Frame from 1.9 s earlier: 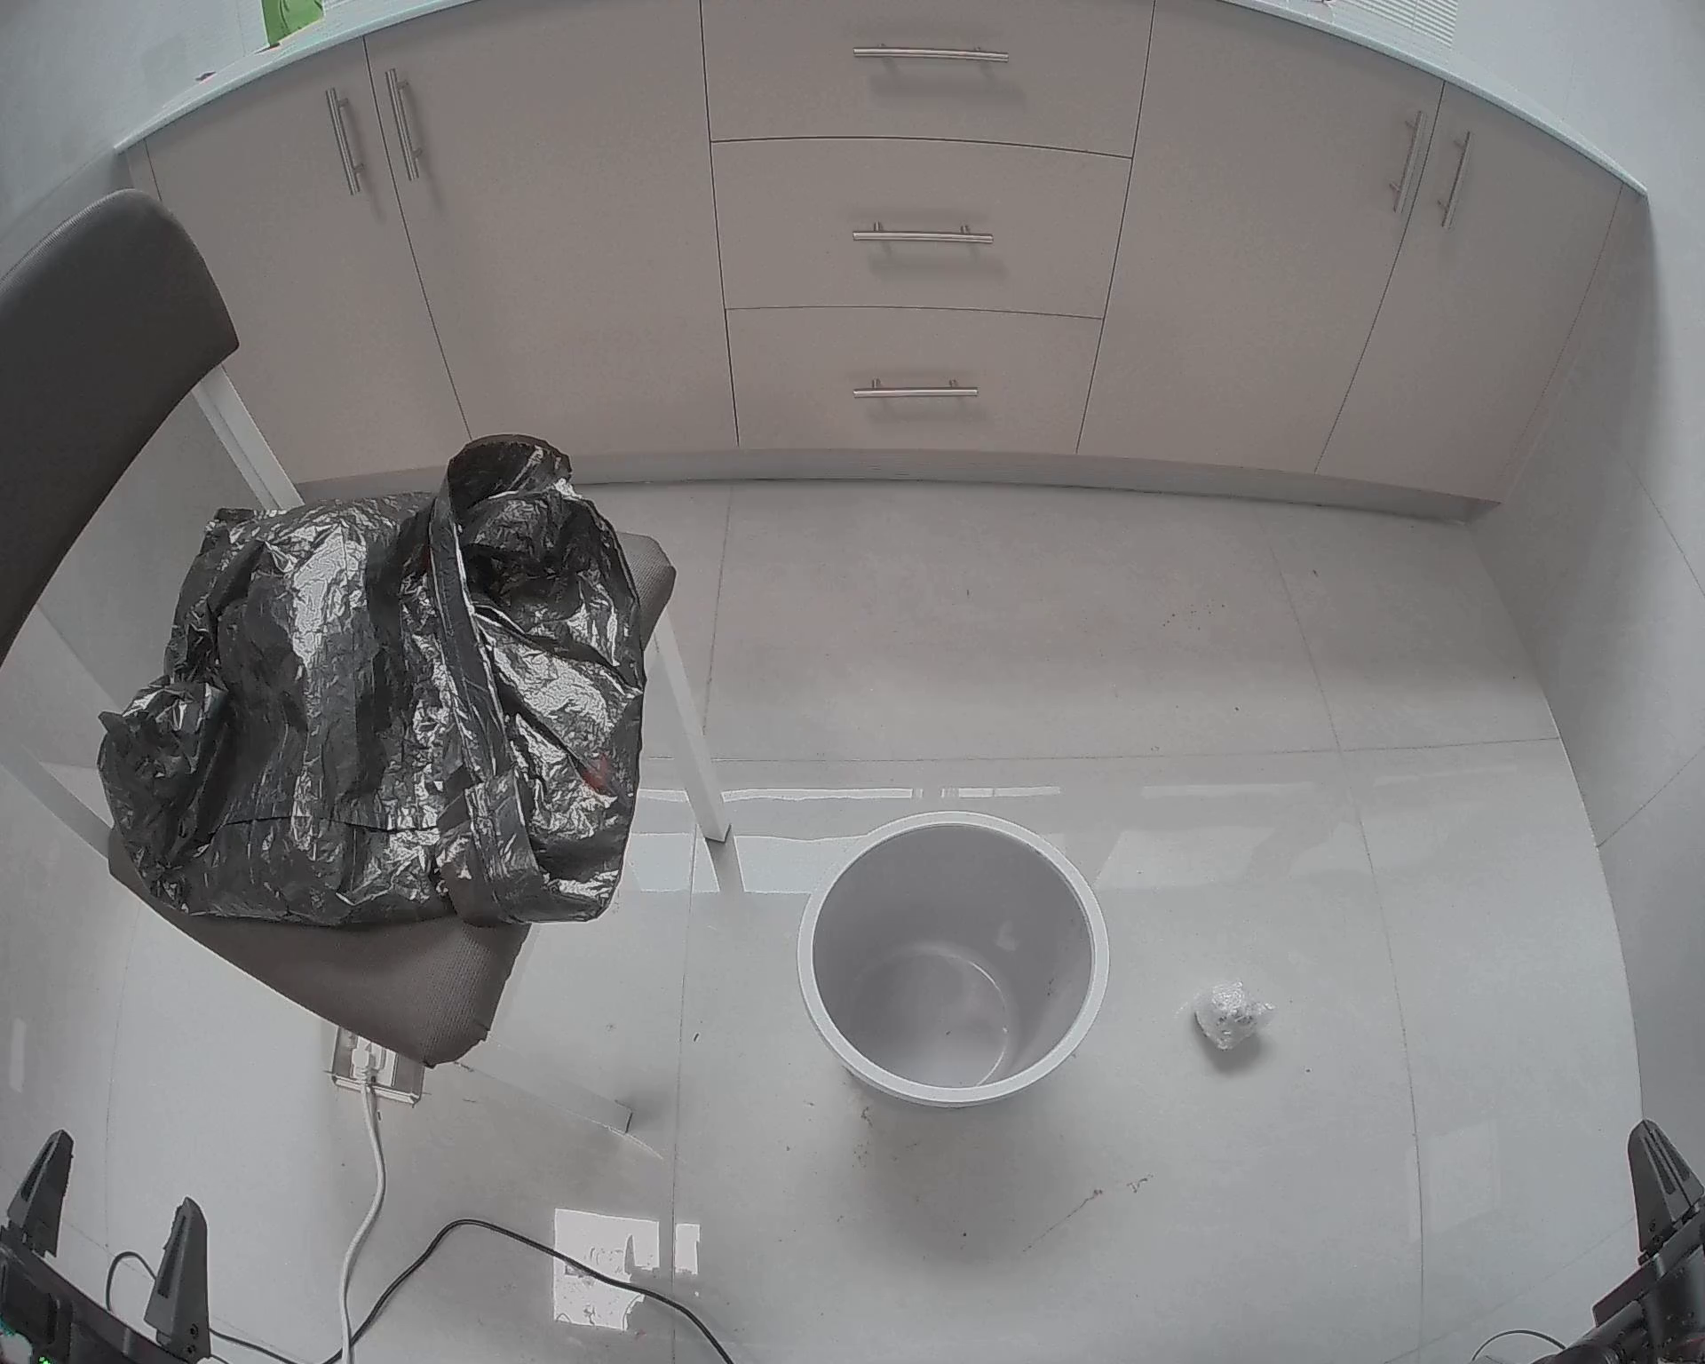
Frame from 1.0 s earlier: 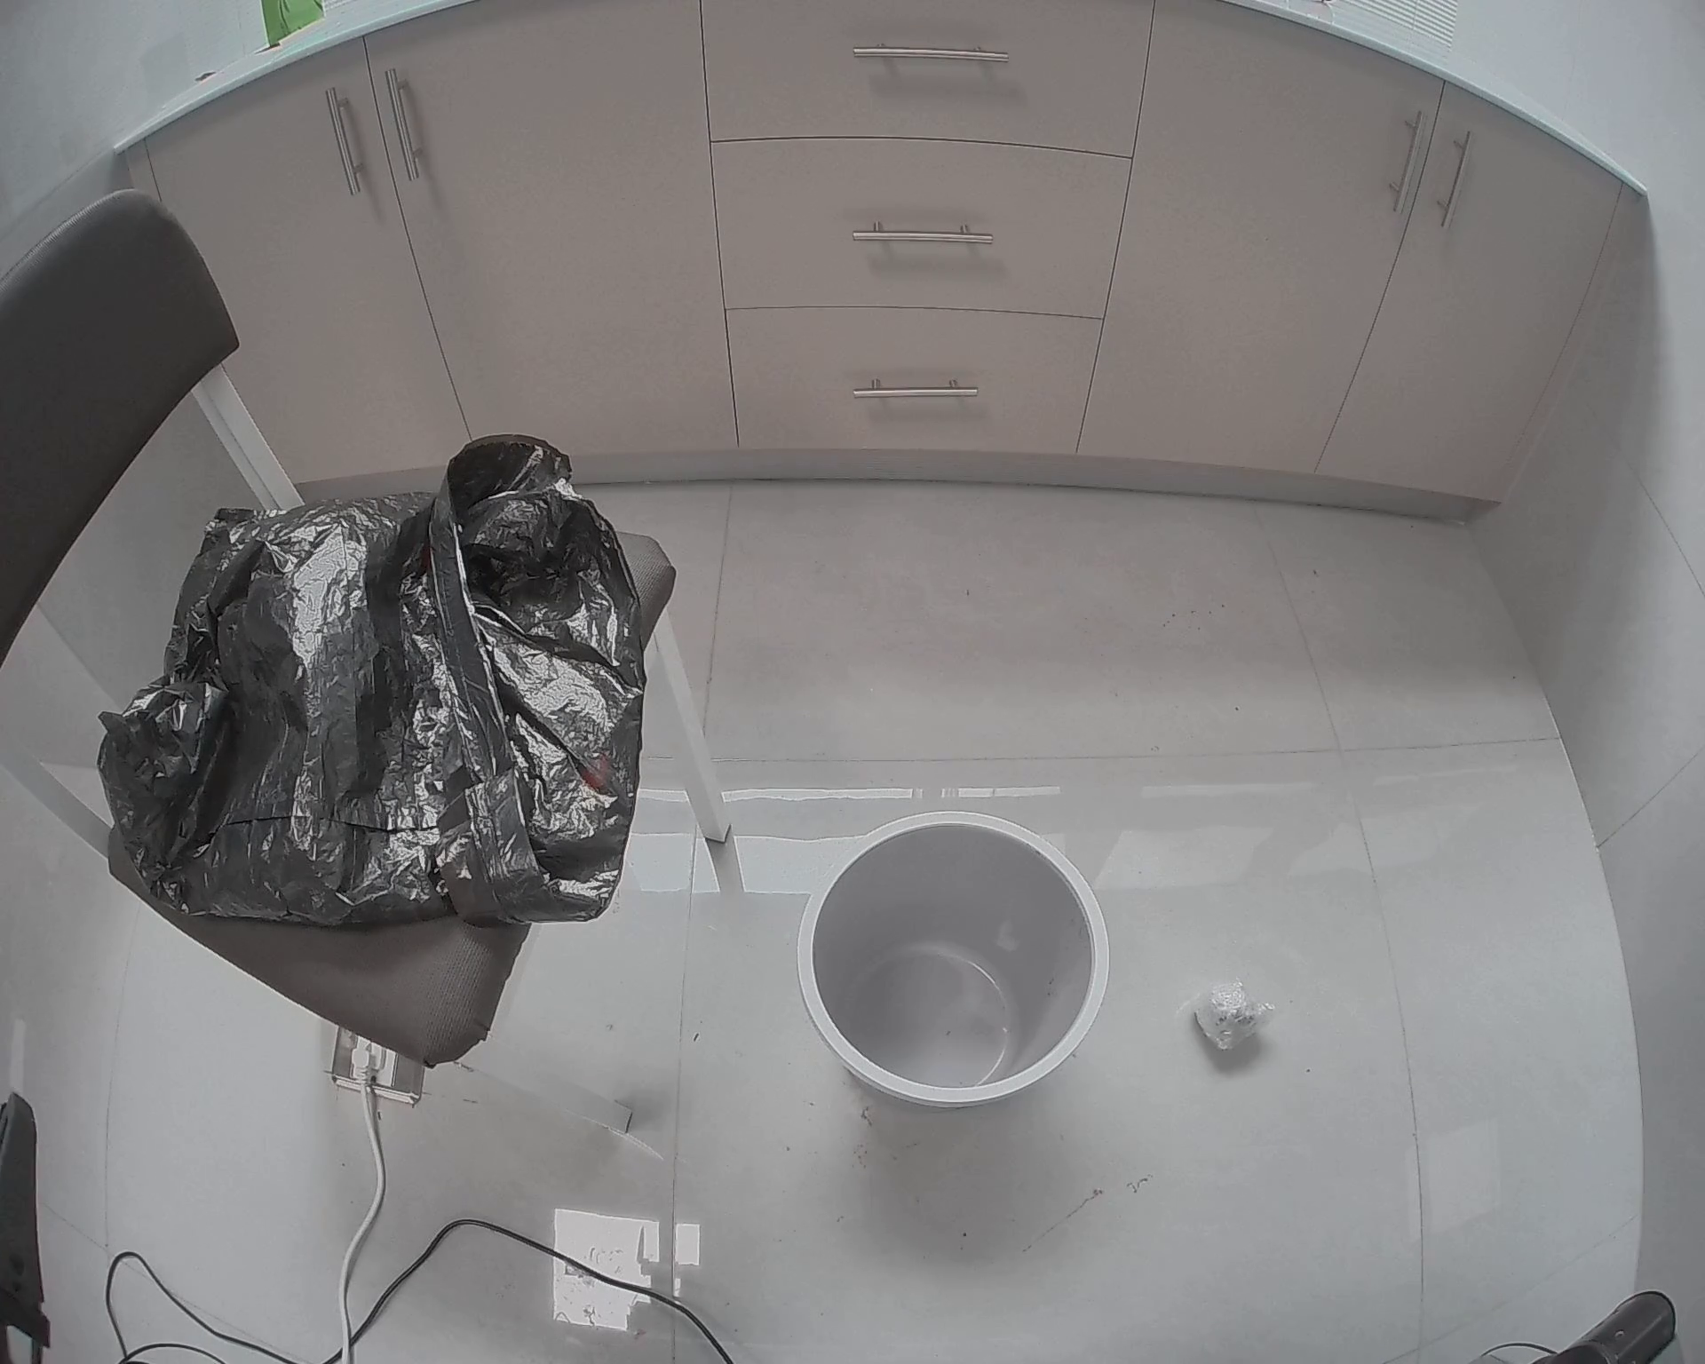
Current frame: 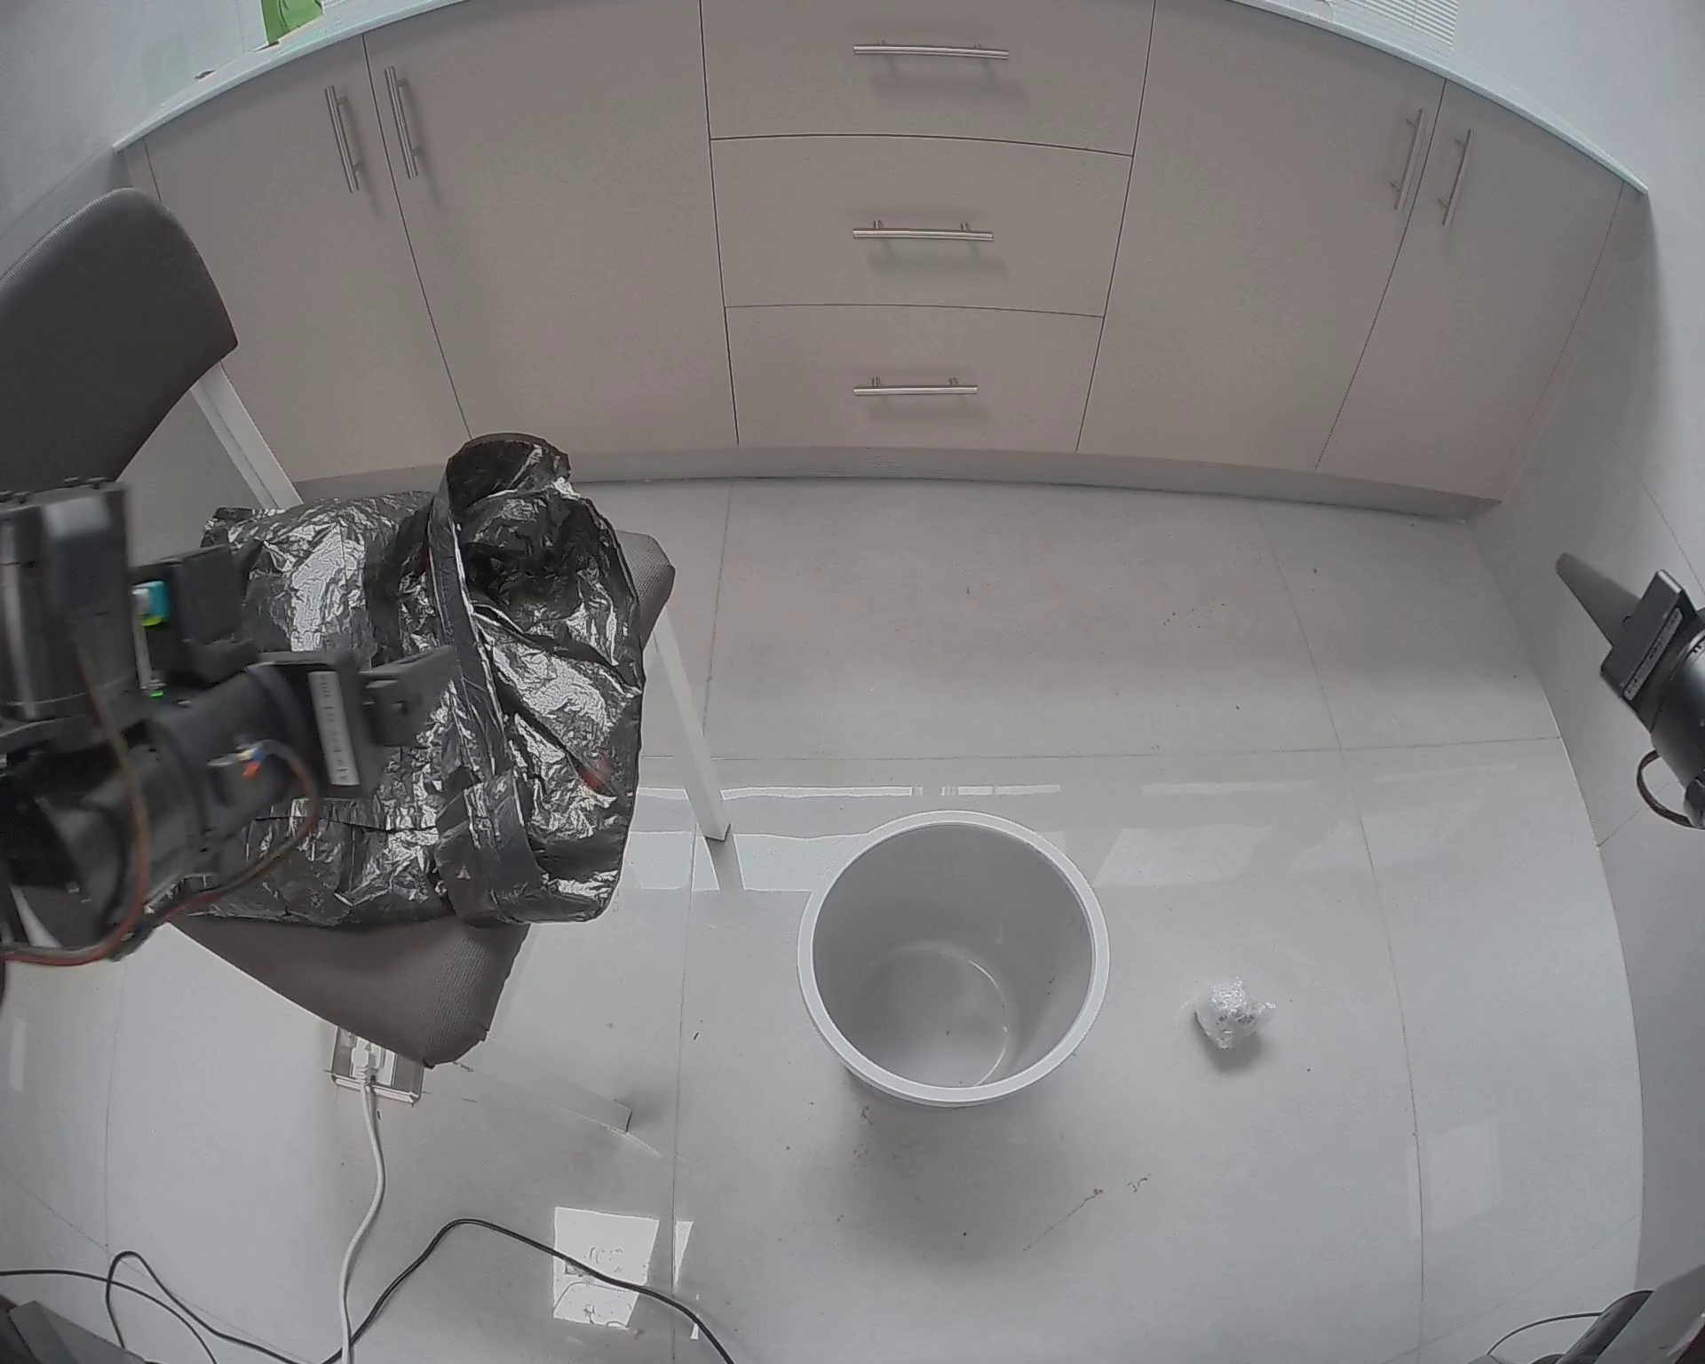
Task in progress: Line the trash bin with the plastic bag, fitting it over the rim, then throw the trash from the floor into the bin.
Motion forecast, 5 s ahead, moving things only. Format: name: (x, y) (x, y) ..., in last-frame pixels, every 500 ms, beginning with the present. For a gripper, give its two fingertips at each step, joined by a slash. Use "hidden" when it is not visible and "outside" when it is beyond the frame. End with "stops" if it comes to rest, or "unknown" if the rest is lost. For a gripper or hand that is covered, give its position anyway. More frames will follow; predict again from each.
black plastic bag: (394, 698) (394, 698) (394, 698) (394, 698) (394, 696) (414, 709) (485, 816) (488, 944) (490, 1000) (497, 1037) (492, 1059)
robot's left gripper: (289, 675)/(449, 670) (455, 724)/(623, 742) (433, 776)/(597, 803) (417, 775)/(572, 797) (488, 805)/(510, 808) (500, 813)/(509, 814) (588, 813)/(595, 817) (584, 756)/(586, 757) (559, 765)/(559, 767) (566, 870)/(565, 876) (546, 902)/(543, 909)
robot's right gripper: (1566, 562)/(1569, 565) (1481, 630)/(1484, 632) (1475, 635)/(1479, 638) (1473, 638)/(1476, 641) (1474, 638)/(1477, 640) (1471, 644)/(1475, 646) (1330, 637)/(1338, 639) (1001, 750)/(1140, 737) (876, 819)/(1008, 806) (783, 910)/(913, 892) (737, 977)/(856, 954)

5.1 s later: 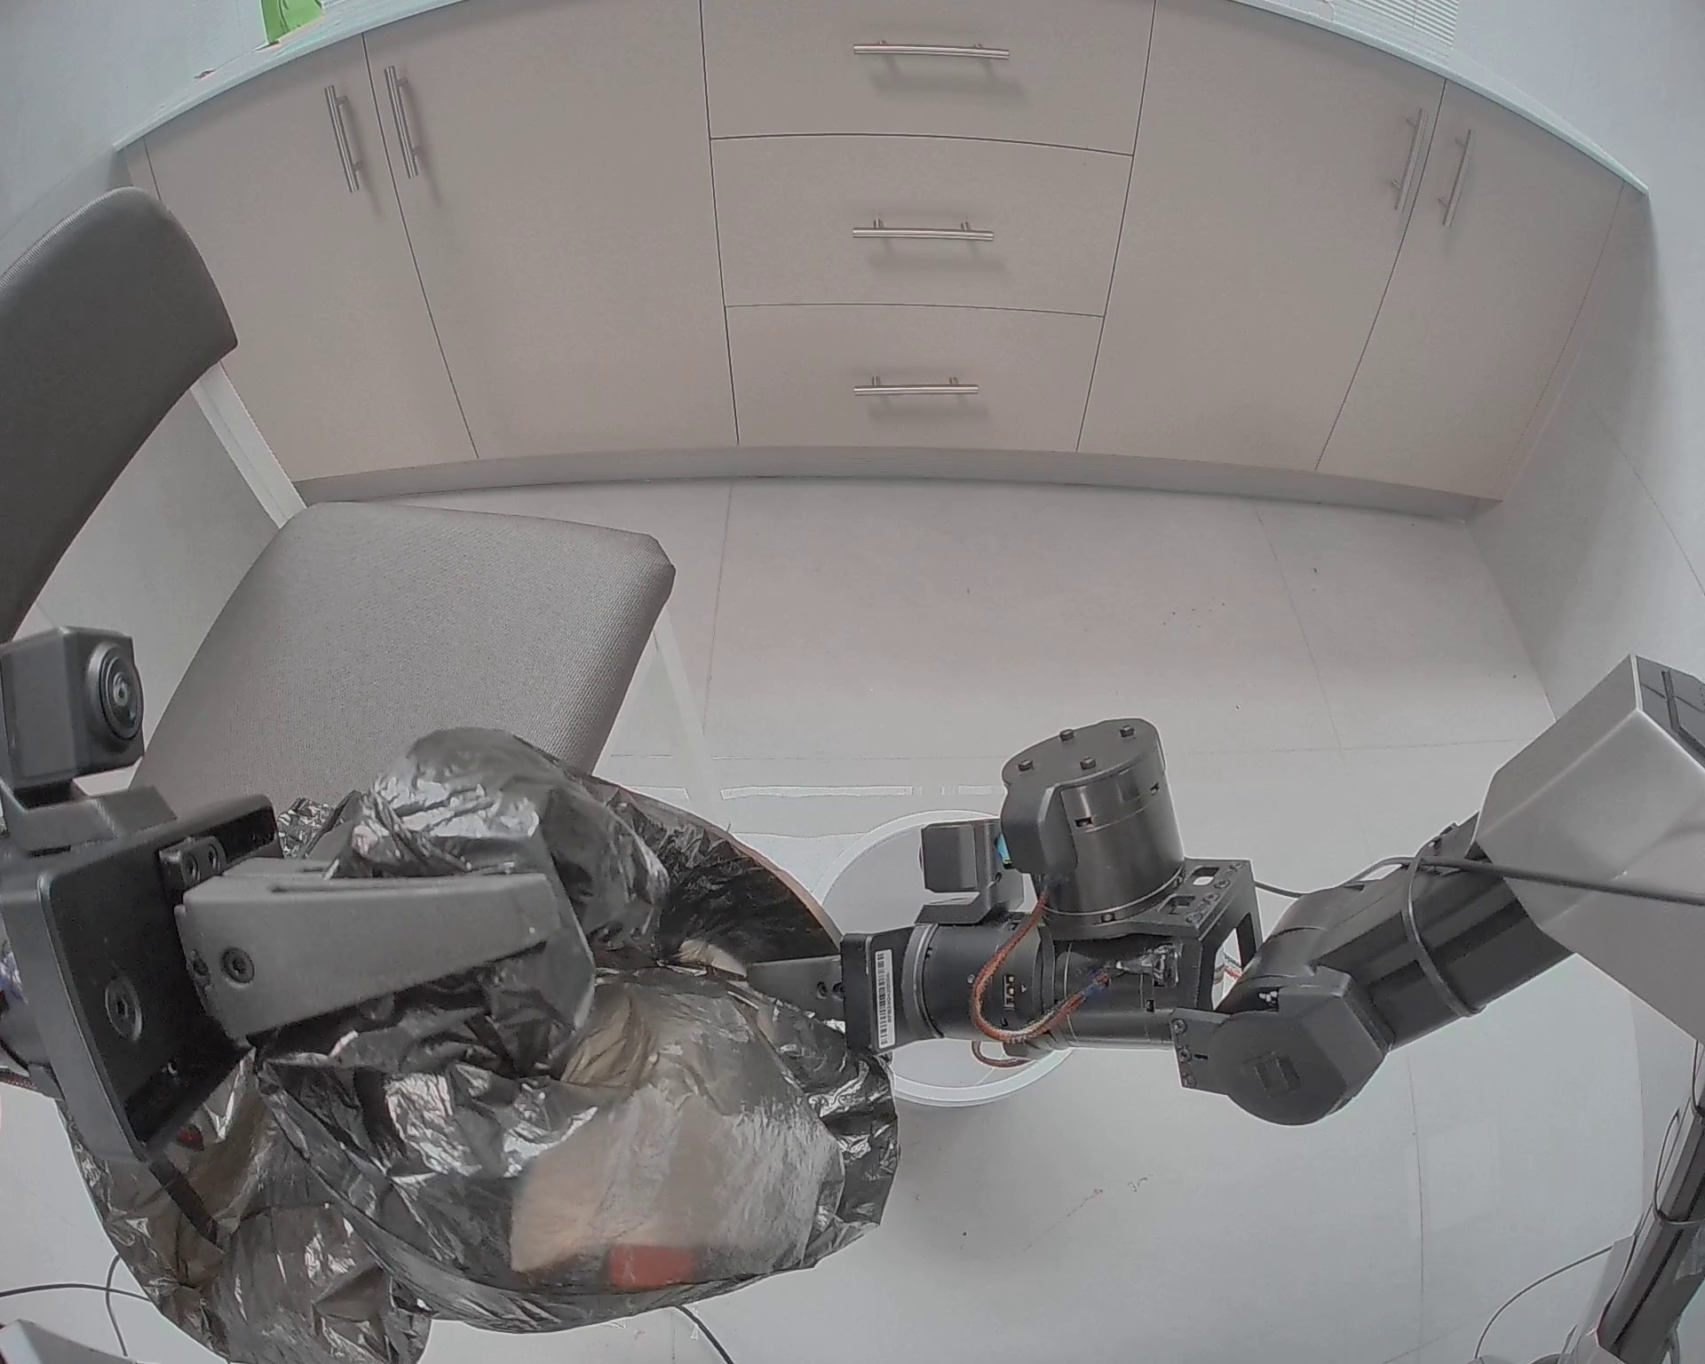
black plastic bag: (490, 1063) (498, 1074) (700, 1027) (812, 1016) (901, 1013) (954, 1012) (991, 986) (1031, 986) (1066, 988) (1074, 948) (1039, 898)
robot's left gripper: (546, 908)/(543, 914) (538, 931)/(536, 938) (599, 1015)/(596, 1024) (823, 911)/(826, 914) (956, 901)/(961, 903) (1022, 920)/(1027, 922) (1089, 931)/(1095, 932) (1126, 960)/(1132, 961) (1144, 990)/(1149, 991) (1050, 916)/(1056, 916) (935, 823)/(943, 823)
robot's right gripper: (759, 972)/(839, 956) (820, 962)/(826, 961) (1039, 902)/(1044, 899) (1123, 941)/(1125, 937) (1148, 970)/(1151, 965) (1131, 972)/(1133, 968) (1152, 898)/(1155, 895) (1198, 870)/(1202, 867) (1217, 880)/(1221, 877) (1206, 879)/(1209, 876) (1177, 872)/(1181, 869)

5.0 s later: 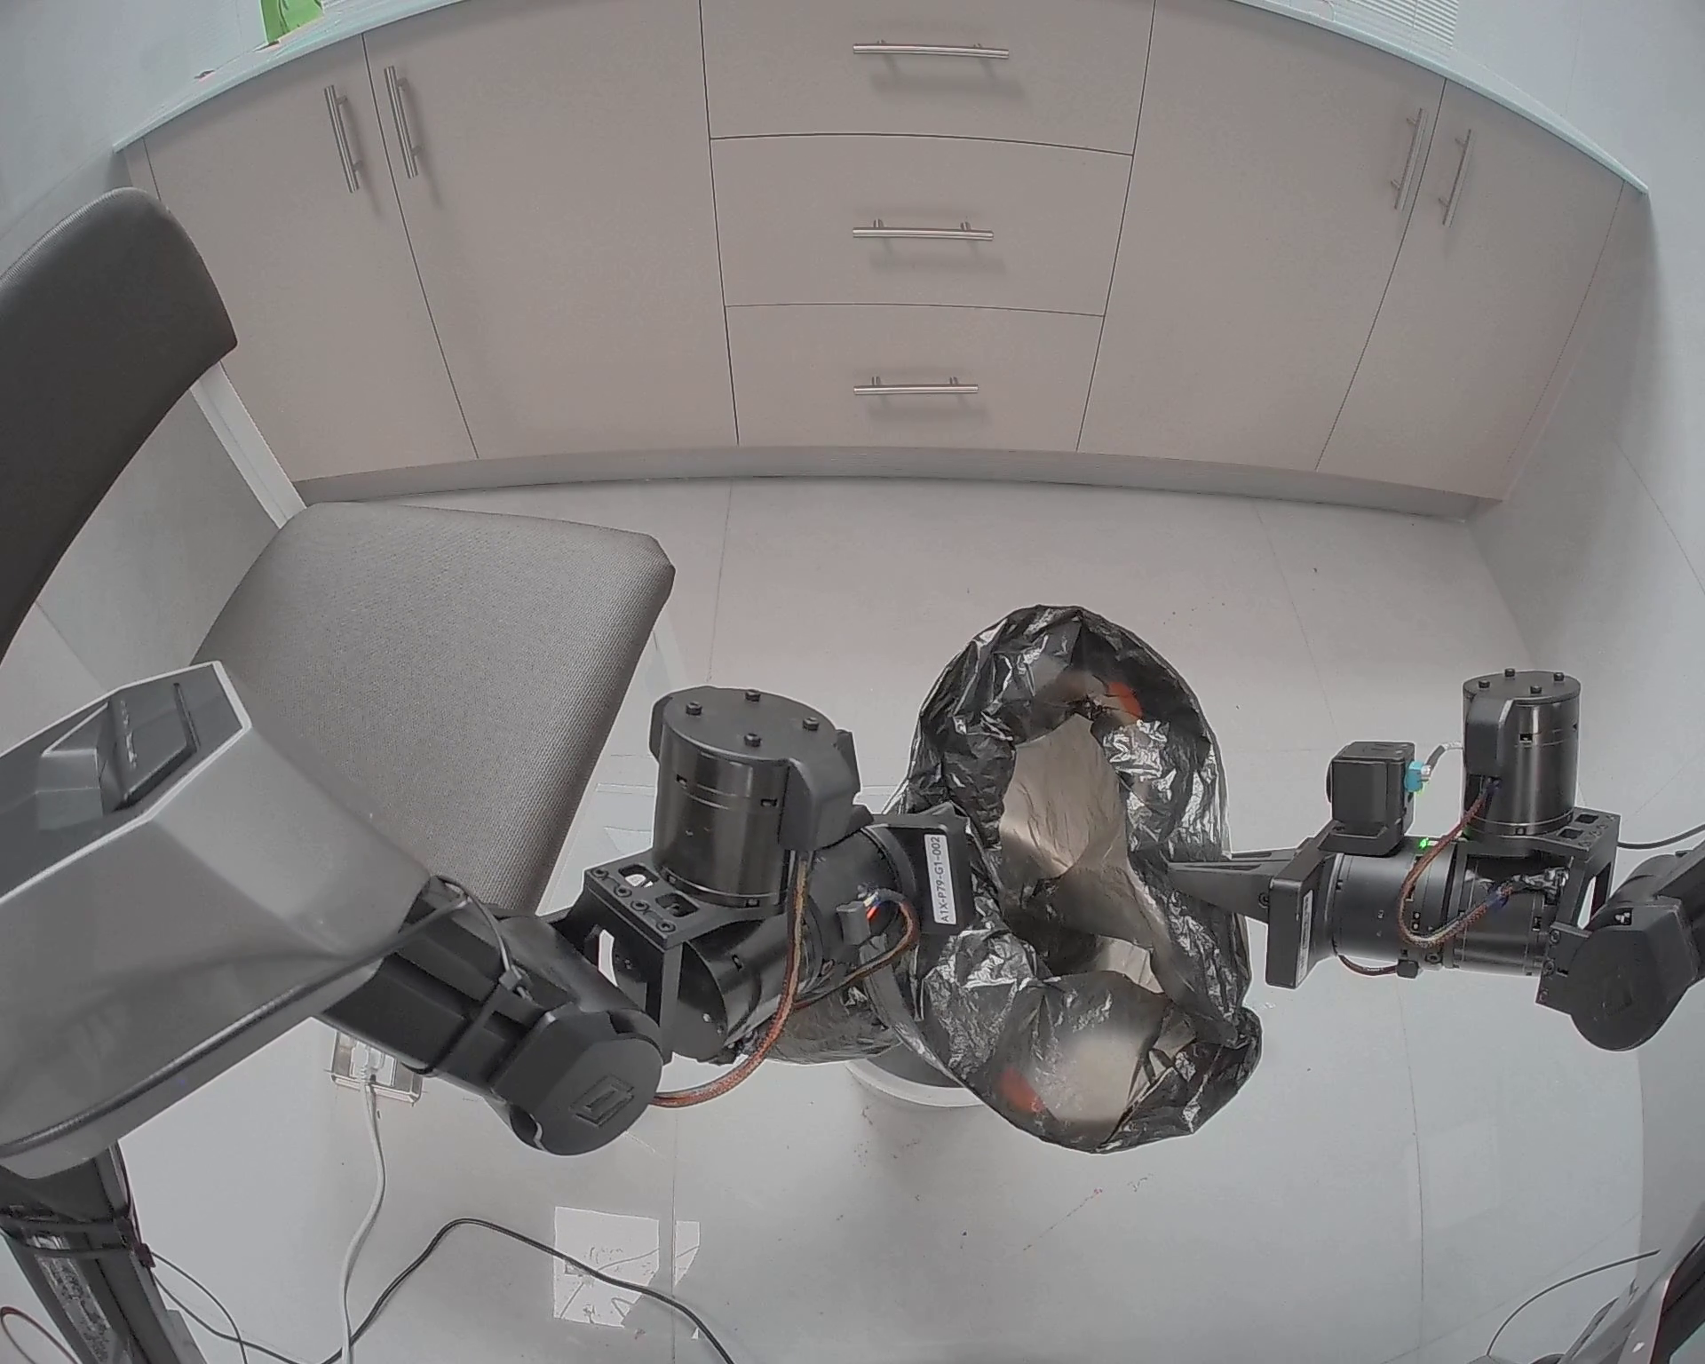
black plastic bag: (1039, 898) (1066, 902) (1097, 906) (1094, 918) (1065, 933) (1037, 948) (1020, 932) (1007, 908) (975, 905) (957, 914) (954, 946)
robot's left gripper: (935, 823)/(943, 823) (983, 835)/(991, 836) (1095, 860)/(1102, 859) (1080, 898)/(1087, 898) (1014, 908)/(1020, 907) (982, 927)/(988, 926) (969, 924)/(975, 923) (900, 856)/(907, 855) (819, 843)/(826, 842) (757, 856)/(764, 856) (718, 909)/(725, 910)
robot's right gripper: (1177, 872)/(1181, 869) (1173, 868)/(1178, 865) (1198, 786)/(1203, 784) (1172, 801)/(1177, 799) (1146, 818)/(1151, 816) (1130, 828)/(1135, 826) (1129, 832)/(1134, 830) (1123, 840)/(1128, 838) (1082, 858)/(1087, 855) (1063, 892)/(1068, 889) (1061, 896)/(1066, 893)

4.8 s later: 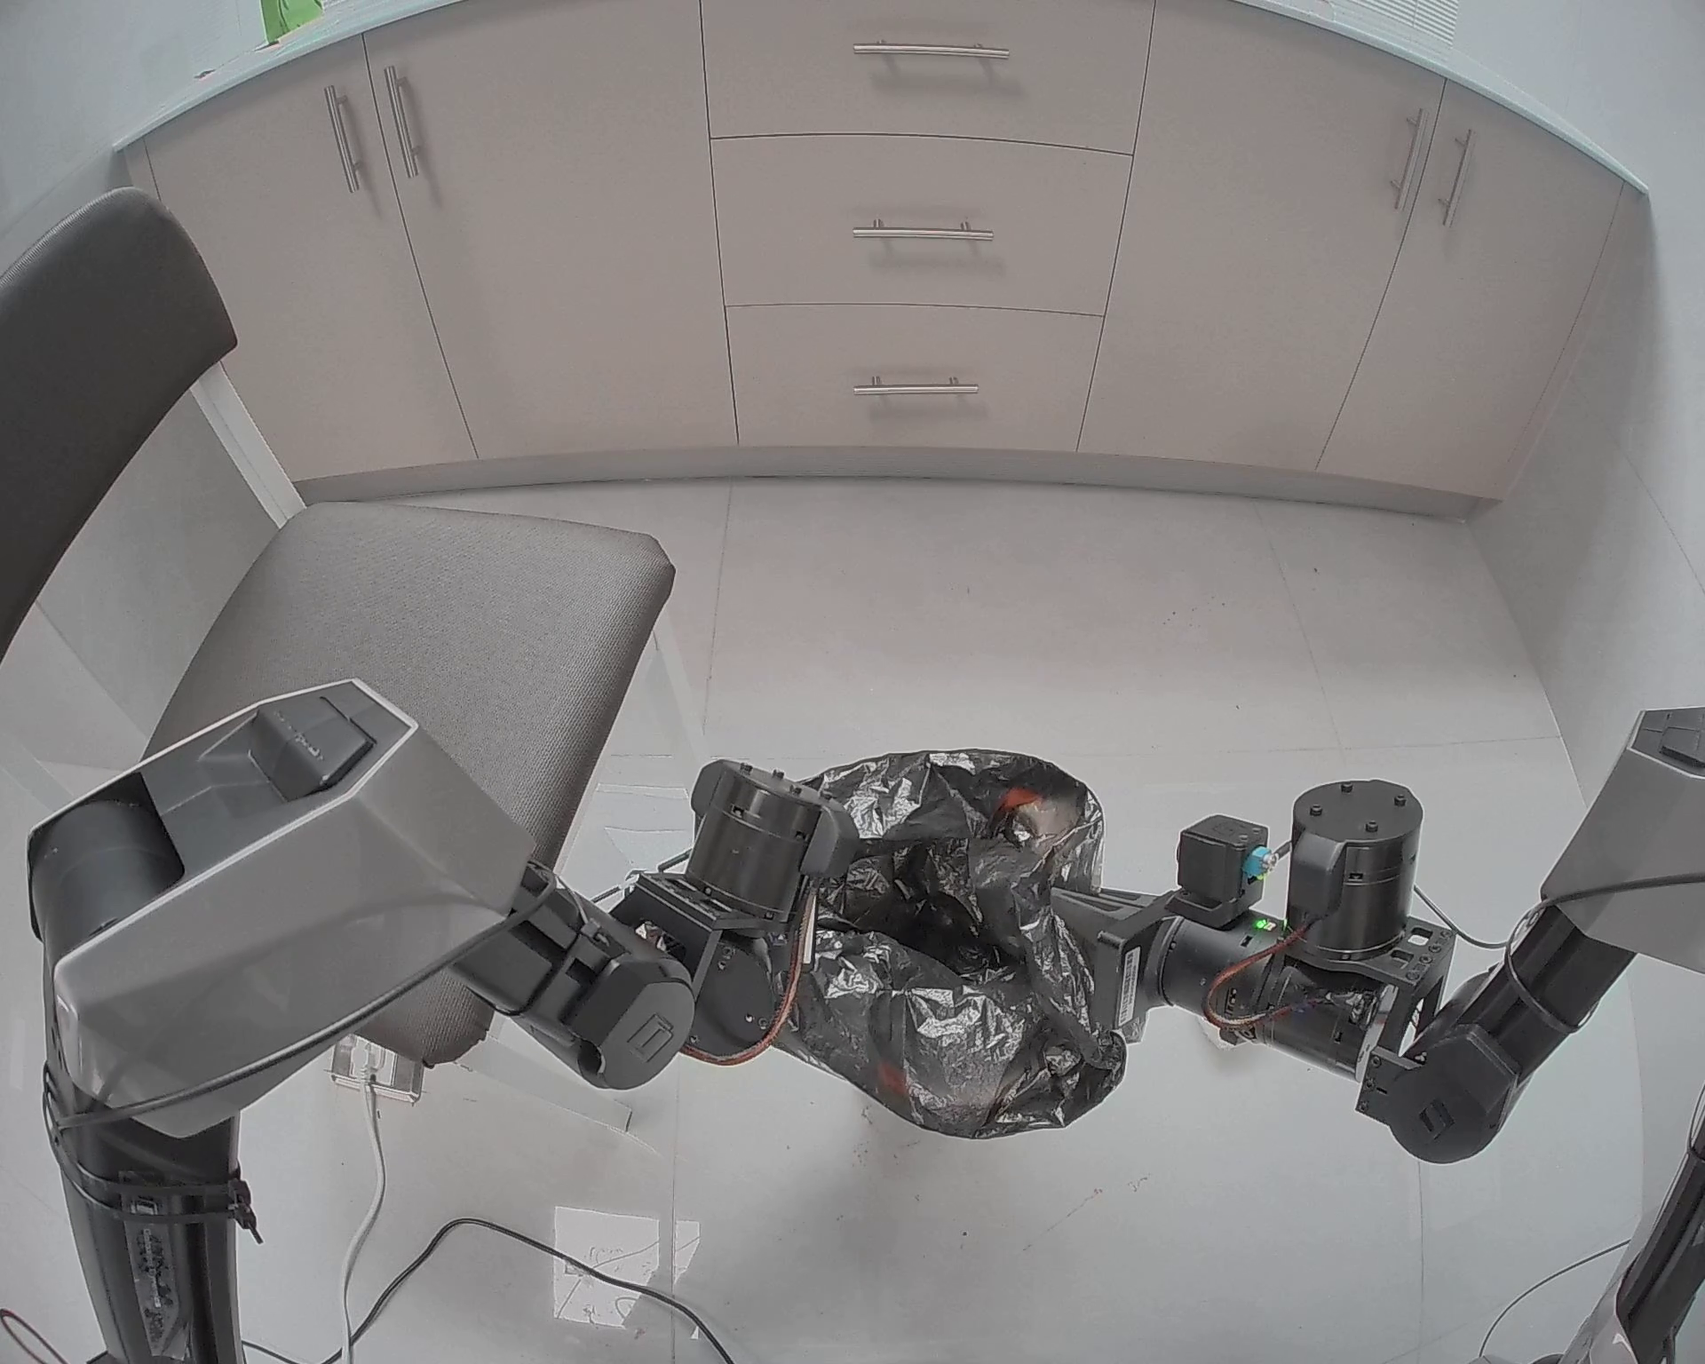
black plastic bag: (951, 940) (959, 954) (991, 964) (998, 963) (1004, 962) (1008, 961) (997, 957) (984, 953) (963, 944) (942, 925) (929, 931)
robot's left gripper: (720, 896)/(728, 896) (737, 912)/(744, 913) (804, 943)/(810, 945) (876, 929)/(883, 930) (918, 925)/(924, 926) (873, 940)/(879, 941) (854, 943)/(860, 944) (824, 931)/(830, 931) (784, 916)/(790, 916) (773, 913)/(780, 913) (751, 914)/(758, 914)
robot's right gripper: (1061, 895)/(1067, 892) (1061, 894)/(1066, 891) (1070, 873)/(1075, 871) (1081, 857)/(1086, 855) (1106, 832)/(1111, 831) (1098, 848)/(1103, 846) (1092, 844)/(1098, 842) (1085, 859)/(1090, 857) (1089, 865)/(1094, 863) (1030, 843)/(1035, 841) (1016, 866)/(1022, 865)

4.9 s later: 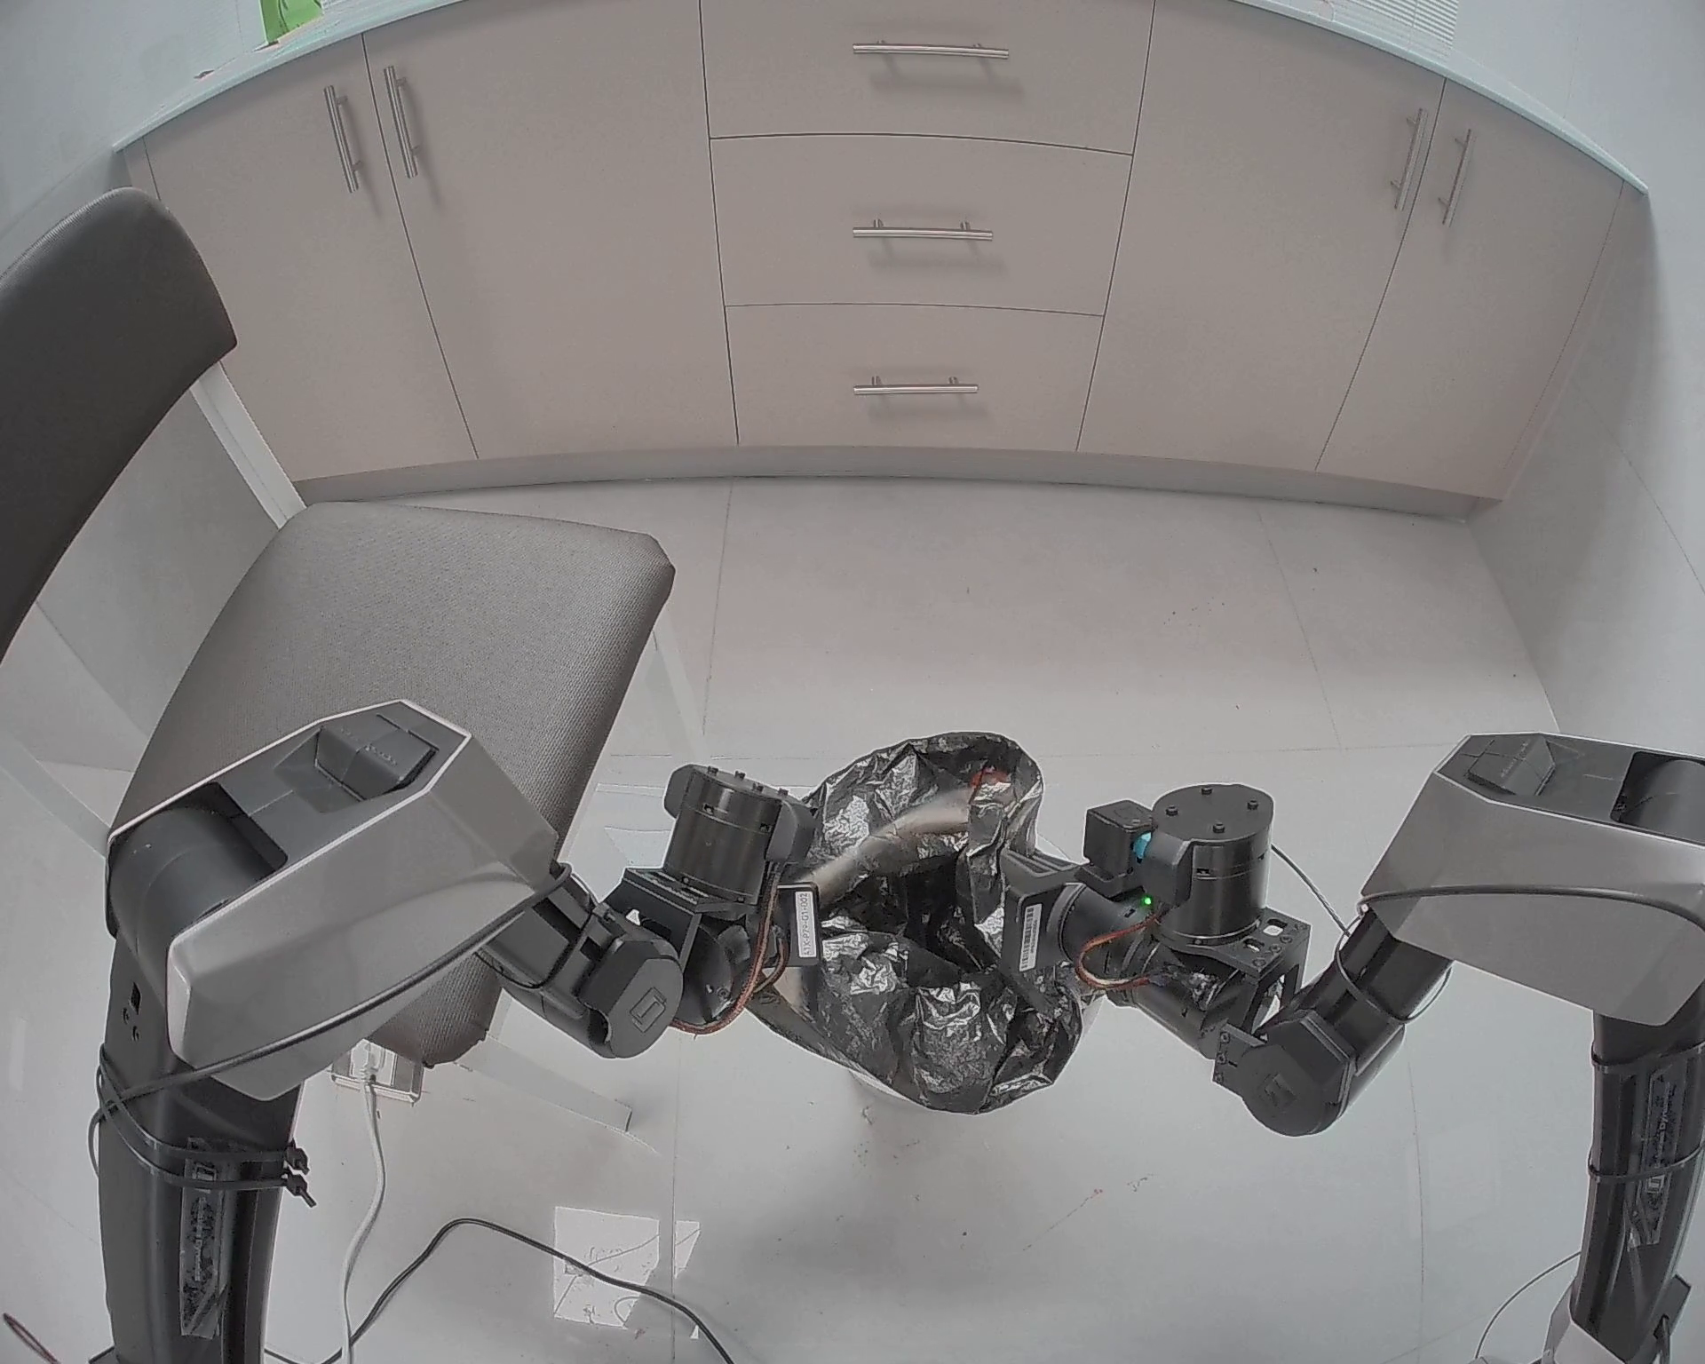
black plastic bag: (924, 927) (946, 945) (960, 957) (963, 959) (965, 961) (967, 962) (966, 962) (967, 965) (978, 972) stops
robot's left gripper: (754, 912)/(760, 912) (757, 920)/(763, 920) (782, 933)/(789, 933) (783, 936)/(789, 936) (783, 936)/(790, 936) (787, 937)/(794, 937) (791, 932)/(797, 932) (790, 939)/(796, 939) stops
robot's right gripper: (1011, 856)/(1017, 855) (1072, 902)/(1077, 901) (1142, 914)/(1147, 913) (1181, 928)/(1185, 927) (1170, 928)/(1175, 928) (1143, 889)/(1253, 876) (1103, 920)/(1214, 903) (1091, 938)/(1201, 920) (1146, 959)/(1253, 944) (1182, 967)/(1284, 954) (1176, 936)/(1281, 923)

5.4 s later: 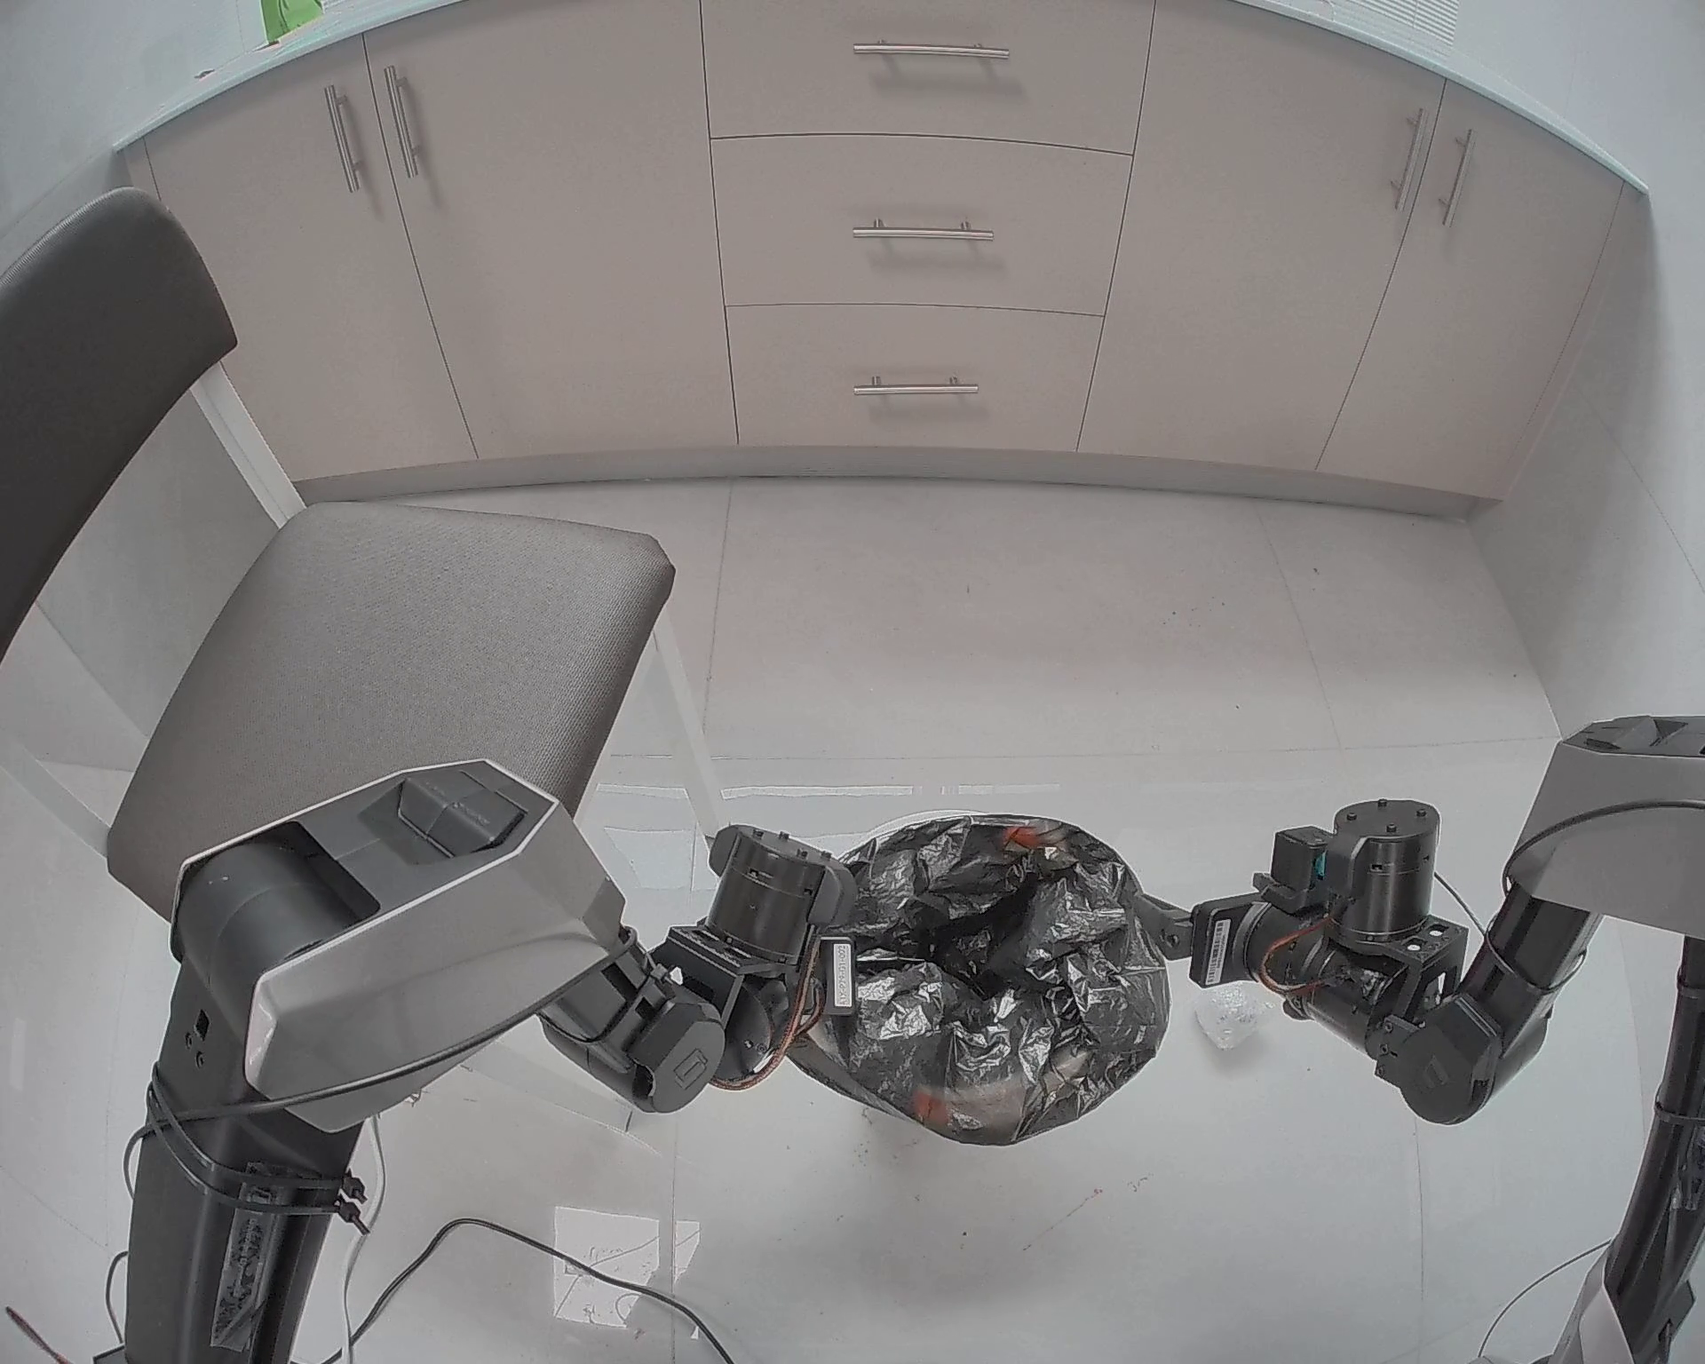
black plastic bag: (983, 978) (983, 978) (983, 978) (979, 975) (975, 972) (970, 962) (964, 952) stops
robot's left gripper: (792, 955)/(798, 955) (786, 949)/(808, 949) (732, 947)/(856, 945) (717, 928)/(839, 924) (711, 907)/(833, 900) (701, 894)/(821, 885) (692, 880)/(810, 869) (683, 881)/(798, 871) (682, 894)/(795, 885) stops
robot's right gripper: (1147, 898)/(1260, 880) (1137, 896)/(1249, 877) (1107, 874)/(1219, 857) (1046, 872)/(1157, 853) (1029, 863)/(1139, 840) (1039, 825)/(1147, 807) (1045, 805)/(1151, 789) (1058, 789)/(1163, 776) (1067, 792)/(1169, 781) (1081, 804)/(1181, 794) (1094, 809)/(1195, 800)

